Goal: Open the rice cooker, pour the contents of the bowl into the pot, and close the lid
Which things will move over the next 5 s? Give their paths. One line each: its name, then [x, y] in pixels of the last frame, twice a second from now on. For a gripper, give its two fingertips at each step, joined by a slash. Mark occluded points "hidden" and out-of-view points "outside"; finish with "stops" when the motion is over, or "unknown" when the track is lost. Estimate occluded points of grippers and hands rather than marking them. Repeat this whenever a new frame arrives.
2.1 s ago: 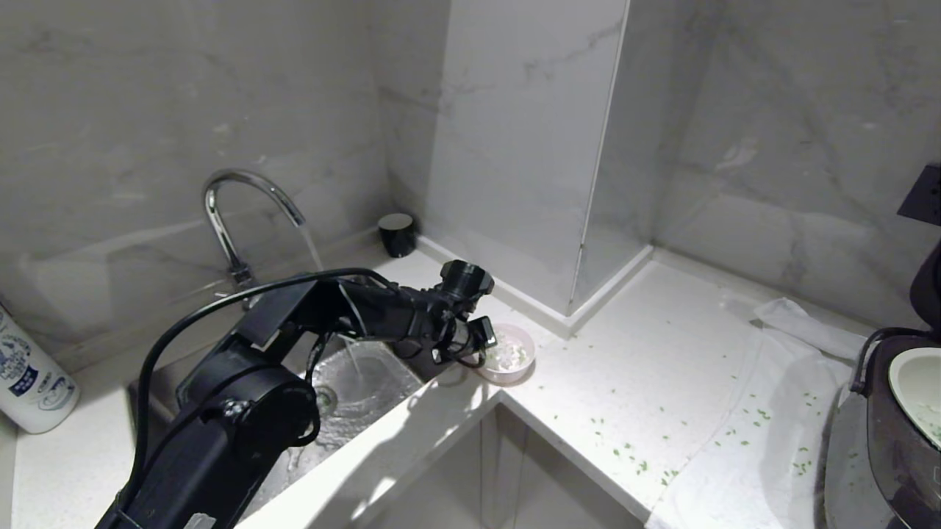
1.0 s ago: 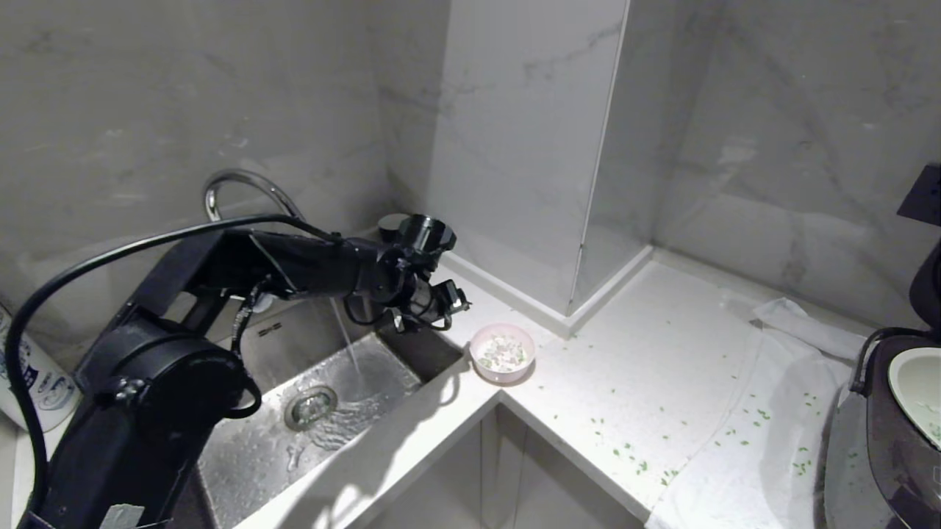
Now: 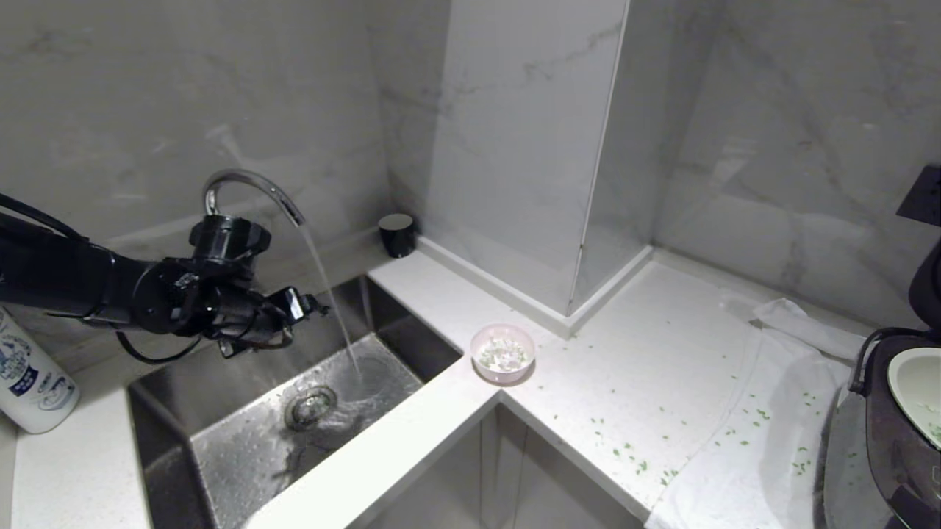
chrome faucet lever: hidden [240, 278] [240, 278] [240, 278] [238, 279] [235, 286] [232, 293] stops
robot's left gripper: [263, 341]/[324, 310] [219, 334]/[277, 300] [206, 323]/[259, 291] [197, 315]/[248, 282] [205, 309]/[228, 294] [207, 301]/[212, 297] [198, 299]/[203, 295] [193, 300]/[201, 295] [174, 312]/[208, 289] [159, 297]/[204, 266] [164, 293]/[216, 254]

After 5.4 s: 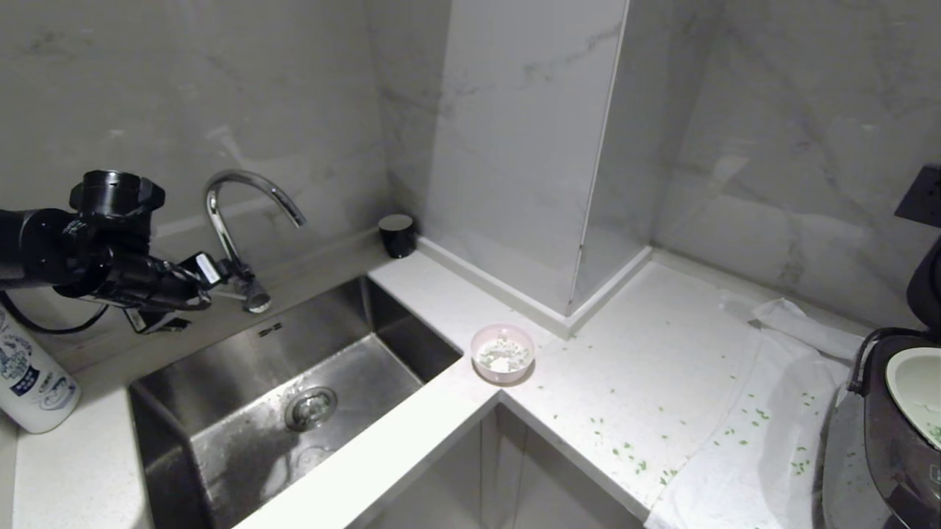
pink bowl: [503, 354] [503, 354] [503, 354] [503, 354] [503, 354] [503, 354] [503, 354] [502, 348] [486, 340] [382, 353] [234, 394]
chrome faucet lever: [231, 295] [231, 295] [231, 295] [231, 295] [231, 295] [231, 295] [231, 295] [235, 292] [224, 292] [72, 345] hidden
robot's left gripper: [183, 318]/[245, 278] [207, 330]/[274, 311] [174, 331]/[188, 330] [24, 336]/[29, 336] outside outside outside stops

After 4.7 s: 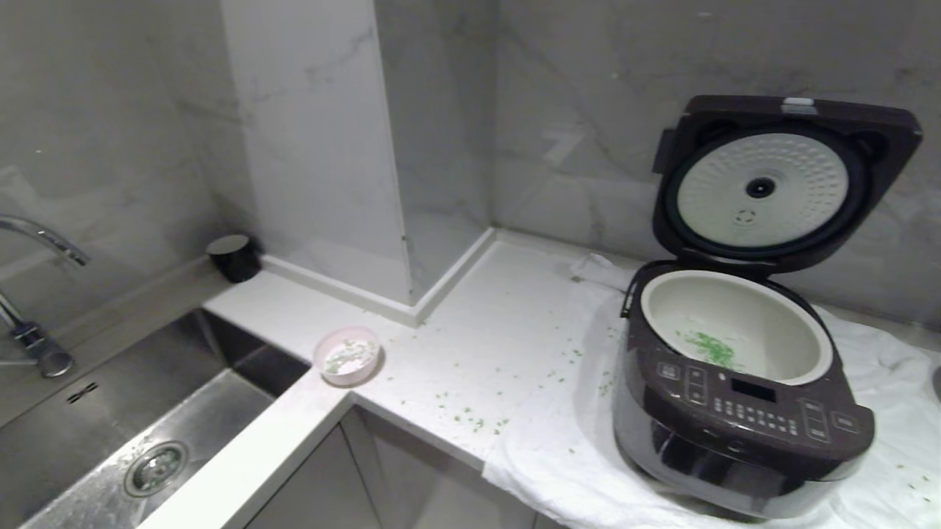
pink bowl: [347, 357] [183, 411] [109, 445] [64, 502] [36, 528] [39, 528] [46, 523] stops

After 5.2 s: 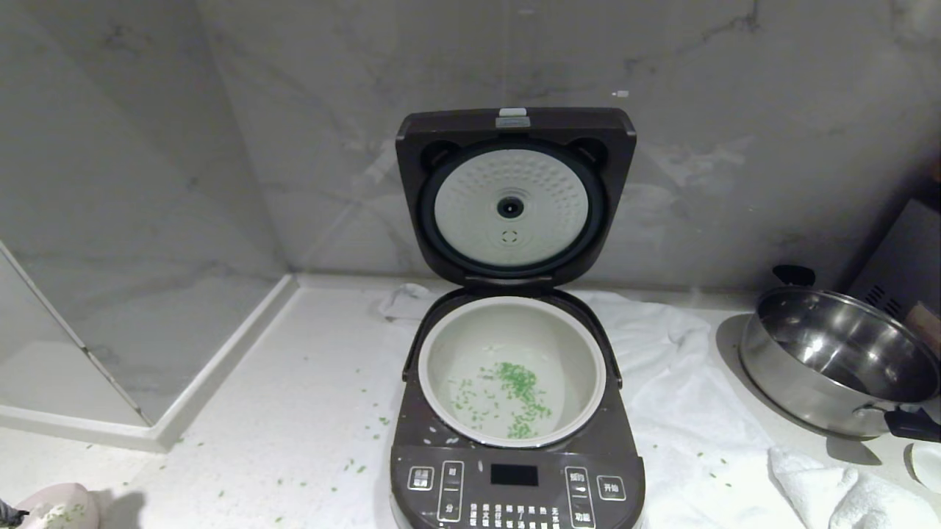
pink bowl: [46, 523] [46, 523] [46, 523] [46, 523] [46, 523] [49, 522] [74, 515] [120, 502] [165, 476] [199, 439] [228, 407]
robot's left gripper: outside/[7, 524] outside outside outside outside outside outside outside [133, 489]/[138, 486] [166, 449]/[172, 446] [196, 417]/[202, 415]

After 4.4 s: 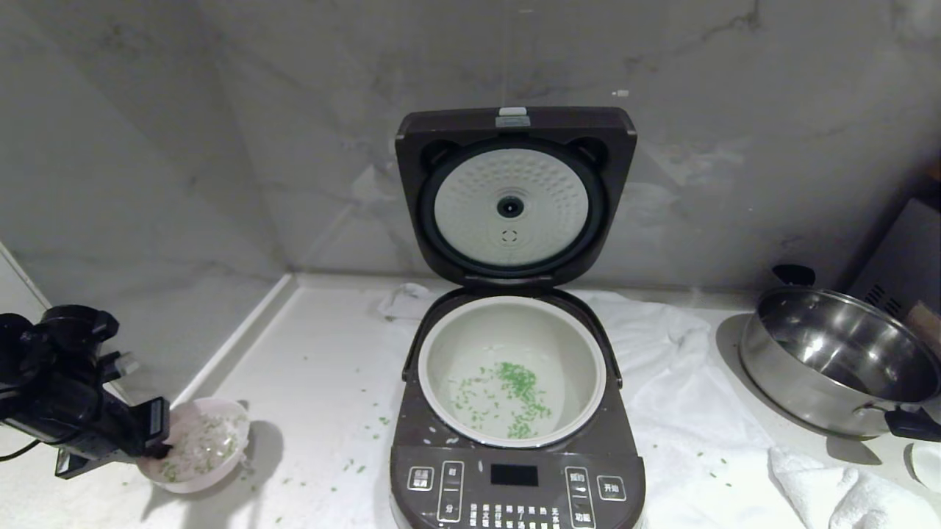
pink bowl: [193, 445] [222, 413] [250, 383] [271, 348] [306, 319] [351, 314] [390, 322] [430, 330] [461, 338] [484, 348] [506, 348]
robot's left gripper: [160, 456]/[165, 454] [189, 425]/[194, 423] [222, 392]/[227, 390] [235, 355]/[240, 353] [275, 323]/[280, 321] [316, 315]/[321, 314] [365, 331]/[369, 329] [401, 333]/[406, 332] [424, 337]/[428, 336] [447, 346]/[452, 344] [468, 347]/[473, 345]

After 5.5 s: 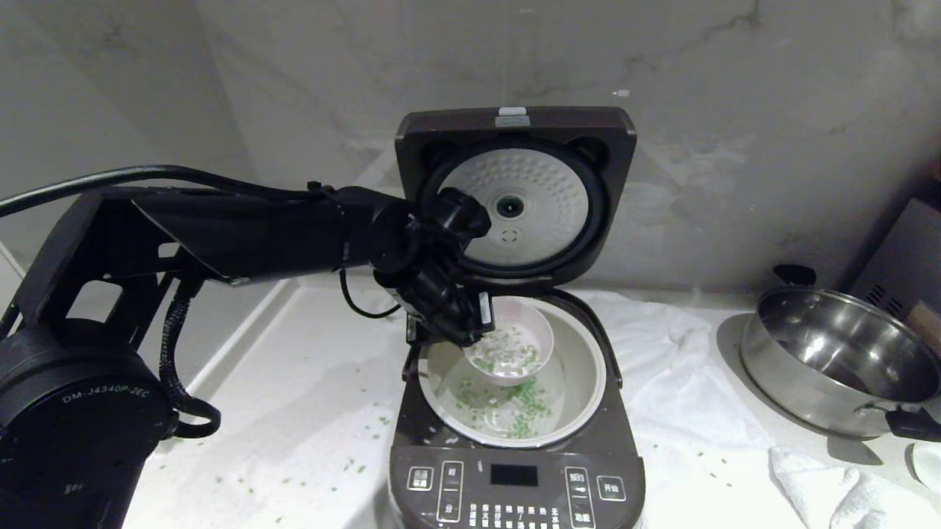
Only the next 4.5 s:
pink bowl: [507, 341] [506, 333] [502, 337] [505, 334] [511, 324] [515, 314] [519, 306] [521, 298] [524, 305] [526, 313]
robot's left gripper: [471, 339]/[475, 338] [471, 329]/[475, 328] [460, 330]/[465, 329] [462, 328]/[466, 327] [468, 297]/[471, 295] [473, 292]/[477, 291] [488, 291]/[492, 290] [490, 283]/[494, 283] [495, 278]/[499, 277] [495, 295]/[499, 295]

